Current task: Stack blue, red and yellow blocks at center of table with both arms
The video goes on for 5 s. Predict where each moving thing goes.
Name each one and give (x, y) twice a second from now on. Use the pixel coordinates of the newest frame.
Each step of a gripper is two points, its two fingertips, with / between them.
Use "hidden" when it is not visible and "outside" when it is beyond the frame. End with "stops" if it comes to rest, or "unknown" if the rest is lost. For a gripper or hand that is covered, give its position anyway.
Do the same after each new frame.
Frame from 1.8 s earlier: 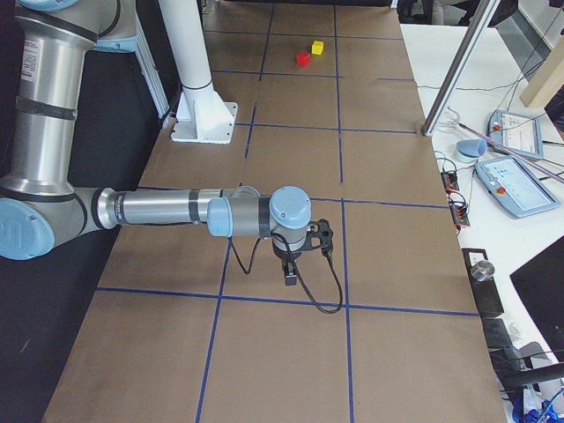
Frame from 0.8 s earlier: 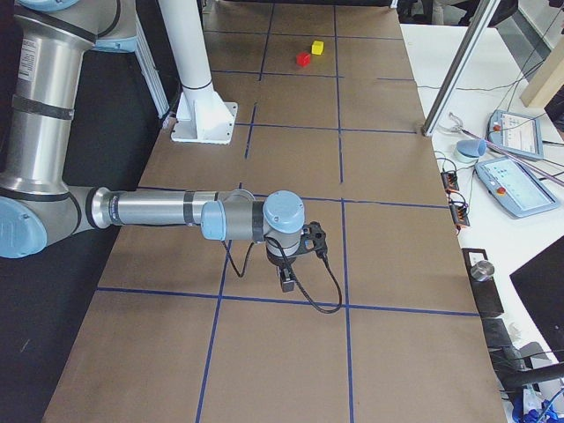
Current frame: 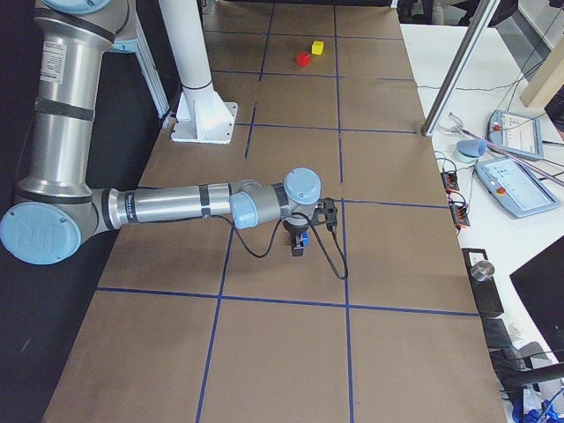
blue block: (300, 237) (300, 237) (300, 237) (300, 237) (300, 237) (308, 190) (313, 148) (310, 116) (308, 119) (307, 121) (306, 124)
robot's right gripper: (291, 224)/(295, 251) (298, 219)/(299, 243) (299, 218)/(302, 241) (297, 224)/(300, 245) (295, 229)/(297, 243) (303, 200)/(306, 212) (308, 134)/(308, 145) (308, 111)/(307, 120) (306, 114)/(304, 122) stops

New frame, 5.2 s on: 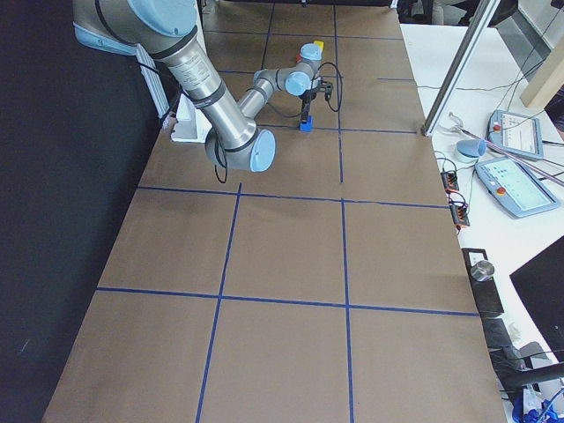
red block: (303, 59) hidden hidden hidden hidden (314, 66) hidden hidden hidden hidden hidden
robot's left gripper: outside/(302, 5) (310, 20)/(305, 26) (310, 41)/(302, 47) (305, 50)/(297, 56) (304, 54)/(296, 60) (309, 60)/(304, 64) (316, 74)/(312, 78) (305, 92)/(303, 98) (302, 101)/(301, 108) (305, 107)/(304, 114) (306, 108)/(305, 116)
robot's right gripper: (306, 111)/(304, 123) (308, 102)/(306, 119) (306, 110)/(305, 128) (305, 112)/(304, 130) (305, 113)/(303, 130) (305, 113)/(303, 131) (307, 121)/(305, 139) (306, 141)/(306, 161) (306, 147)/(305, 167) stops

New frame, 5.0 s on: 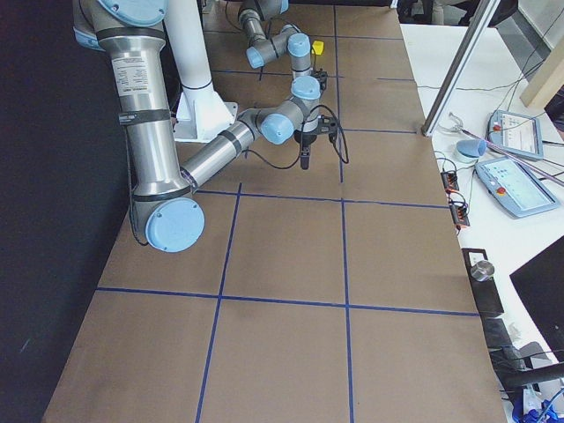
robot's left gripper: (306, 108)/(305, 116) (306, 109)/(305, 116) (306, 109)/(305, 117) (307, 108)/(307, 117) (310, 102)/(309, 115) (317, 82)/(315, 93) (322, 51)/(317, 62) (324, 30)/(318, 39) (322, 29)/(319, 37) (319, 33)/(317, 40) (316, 41)/(313, 48)

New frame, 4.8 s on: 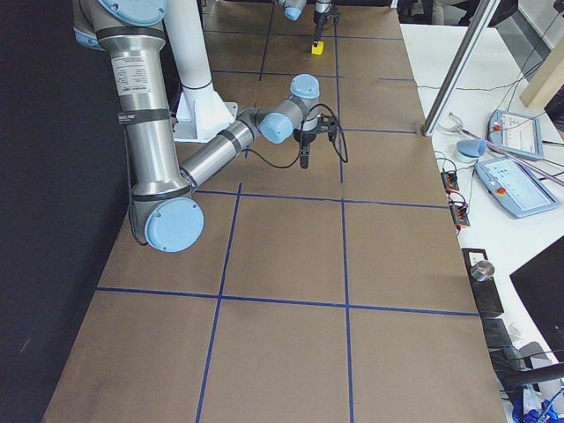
yellow block: (317, 48) (323, 50) (328, 53) (332, 55) hidden hidden hidden hidden hidden hidden hidden
robot's left gripper: (317, 38)/(314, 45) (316, 44)/(312, 51) (321, 45)/(319, 51) (330, 60)/(329, 65) (313, 85)/(313, 91) (302, 97)/(302, 104) (306, 100)/(307, 107) (308, 101)/(309, 108) (308, 98)/(309, 109) (311, 89)/(312, 101) (309, 64)/(307, 74)
robot's right gripper: (305, 147)/(304, 167) (305, 146)/(304, 166) (305, 143)/(304, 163) (306, 144)/(305, 164) (312, 157)/(312, 177) (314, 161)/(314, 182) stops

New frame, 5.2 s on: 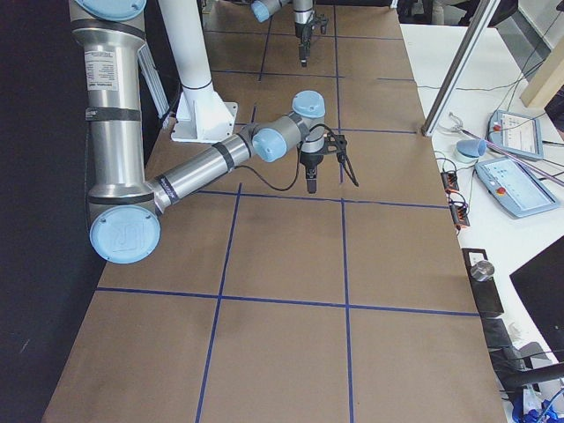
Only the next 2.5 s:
robot's left gripper: (308, 56)/(305, 65) (309, 30)/(304, 39) (311, 6)/(306, 12) outside/(307, 1) outside/(304, 1) outside/(303, 1)
robot's right gripper: (311, 171)/(312, 192) (298, 210)/(302, 236) (282, 250)/(286, 279) (280, 255)/(284, 285) stops

